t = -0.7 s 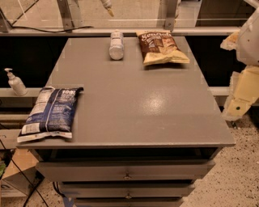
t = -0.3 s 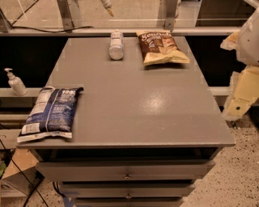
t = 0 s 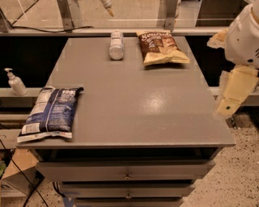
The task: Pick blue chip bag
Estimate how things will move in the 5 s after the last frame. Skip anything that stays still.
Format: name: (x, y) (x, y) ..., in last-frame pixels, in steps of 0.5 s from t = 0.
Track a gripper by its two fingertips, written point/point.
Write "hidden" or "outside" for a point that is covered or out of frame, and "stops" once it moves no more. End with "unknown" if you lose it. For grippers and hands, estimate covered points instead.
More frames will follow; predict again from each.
robot gripper with yellow fingers: (210, 44)/(219, 117) (162, 52)/(181, 126) (145, 54)/(166, 129) (134, 56)/(157, 129) (103, 64)/(130, 132) (69, 73)/(100, 135) (54, 75)/(85, 132) (48, 75)/(79, 129) (42, 79)/(73, 128) (42, 85)/(72, 130) (43, 93)/(66, 128)

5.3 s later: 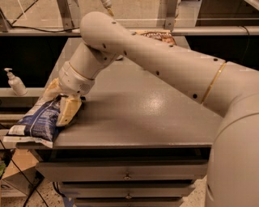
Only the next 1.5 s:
blue chip bag: (45, 118) (45, 112) (50, 101) (61, 76)
robot gripper with yellow fingers: (44, 100)/(60, 124) (46, 97)/(58, 114) (52, 86)/(61, 99) (65, 59)/(75, 75)

